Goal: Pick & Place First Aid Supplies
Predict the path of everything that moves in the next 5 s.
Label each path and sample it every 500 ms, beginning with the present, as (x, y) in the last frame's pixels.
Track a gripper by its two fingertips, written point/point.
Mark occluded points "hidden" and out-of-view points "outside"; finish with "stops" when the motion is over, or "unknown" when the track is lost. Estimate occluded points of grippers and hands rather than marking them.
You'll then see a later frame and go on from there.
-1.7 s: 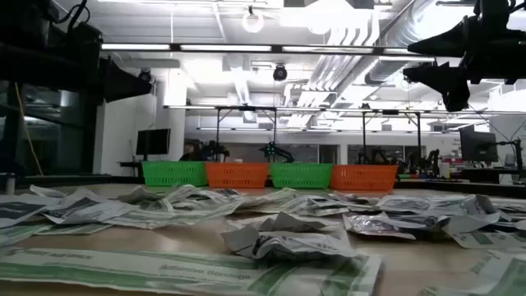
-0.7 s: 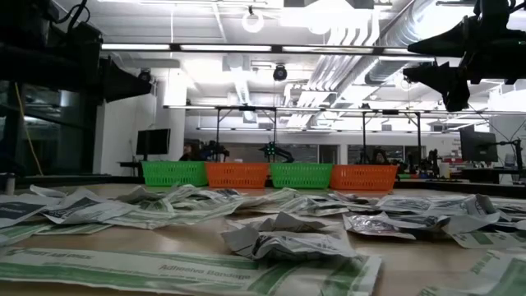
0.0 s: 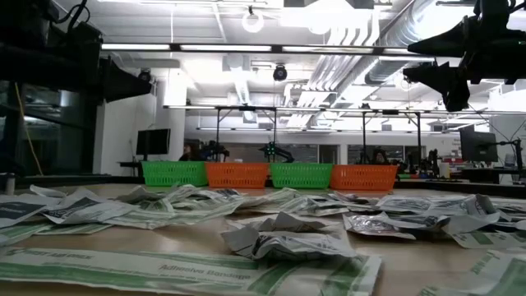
robot's right gripper: (406, 52)/(402, 73) (406, 52)/(402, 73) (406, 52)/(402, 73) (406, 52)/(402, 73) (415, 66)/(420, 83) (404, 53)/(409, 69) (420, 69)/(417, 80) (461, 111)/(454, 116) (523, 130)/(508, 144) outside/(512, 190) outside/(517, 194)

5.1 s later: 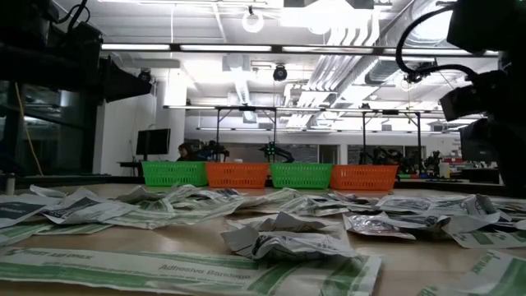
green and white bandage packet: (498, 203) (498, 203) (496, 190) (490, 180) (428, 117) (367, 102) (357, 114) (350, 127) (356, 144) (356, 150) hidden
robot's right gripper: outside/(523, 198) outside outside outside (450, 130)/(450, 130) (375, 113)/(375, 113) (369, 132)/(369, 132) (364, 137)/(364, 137) (379, 145)/(379, 145) (376, 150)/(376, 150) (376, 150)/(377, 150)

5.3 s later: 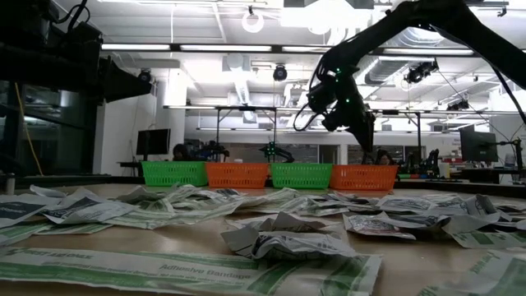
robot's right gripper: (372, 150)/(374, 149) (328, 129)/(332, 132) (330, 91)/(330, 99) (422, 99)/(416, 109) (477, 151)/(478, 159) (468, 180)/(458, 183) (460, 175)/(446, 180) (462, 187)/(447, 194) (466, 194)/(450, 199) (467, 195)/(451, 202) (465, 197)/(457, 201)

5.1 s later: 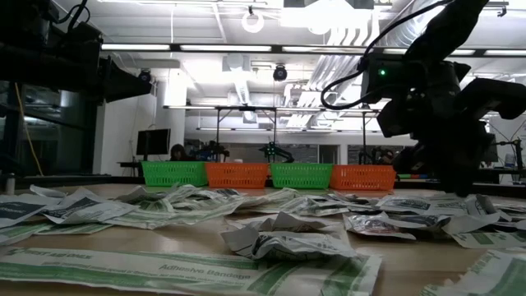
green and white bandage packet: (449, 201) (450, 199) (437, 189) (421, 178) (404, 167) (382, 164) (378, 160) (391, 166) (402, 179) stops
green and white bandage packet: (445, 200) (447, 198) (438, 188) (425, 177) (412, 165) (385, 161) (383, 158) (395, 163) (405, 177) (401, 182) (401, 180)
robot's right gripper: (463, 198)/(459, 200) (471, 195)/(470, 195) (443, 168)/(443, 168) (413, 143)/(413, 143) (414, 143)/(414, 143) (395, 137)/(395, 137) (390, 133)/(390, 133) (397, 132)/(397, 132) (404, 171)/(404, 171) (400, 169)/(400, 169) (400, 165)/(400, 165)

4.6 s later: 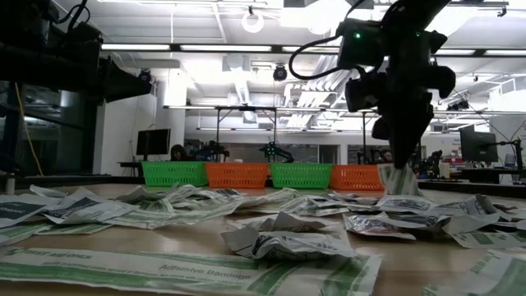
green and white bandage packet: (398, 183) (399, 181) (396, 191) (394, 197) (394, 198) (393, 200) (392, 200) (384, 188) (364, 160) (357, 145) (359, 145)
green and white bandage packet: (401, 182) (401, 179) (403, 190) (404, 197) stops
robot's right gripper: (399, 169)/(399, 169) (399, 165)/(399, 165) (401, 159)/(395, 166) (393, 170)/(390, 174) (399, 188)/(389, 192) (393, 203)/(385, 205) (387, 208)/(387, 208) (376, 176)/(376, 176) (366, 142)/(366, 142) (365, 128)/(365, 128) (374, 131)/(374, 131)

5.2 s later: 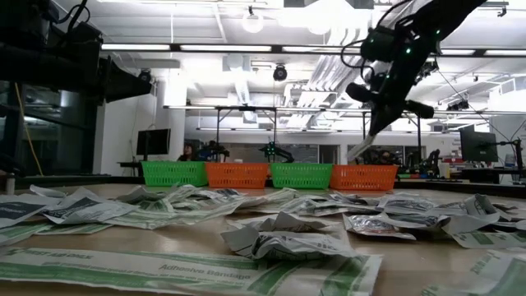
green and white bandage packet: (404, 197) (404, 197) (404, 197) (404, 197) (404, 197) (404, 197) (404, 197) (404, 197) (390, 182) (373, 127) (372, 119)
robot's right gripper: (370, 138)/(370, 138) (366, 156)/(366, 156) (355, 152)/(368, 156) (354, 151)/(365, 157) (386, 159)/(395, 163) (411, 171)/(422, 175) (412, 202)/(423, 202) (420, 213)/(425, 212) (408, 192)/(408, 192) (377, 123)/(377, 123) (376, 116)/(376, 116)

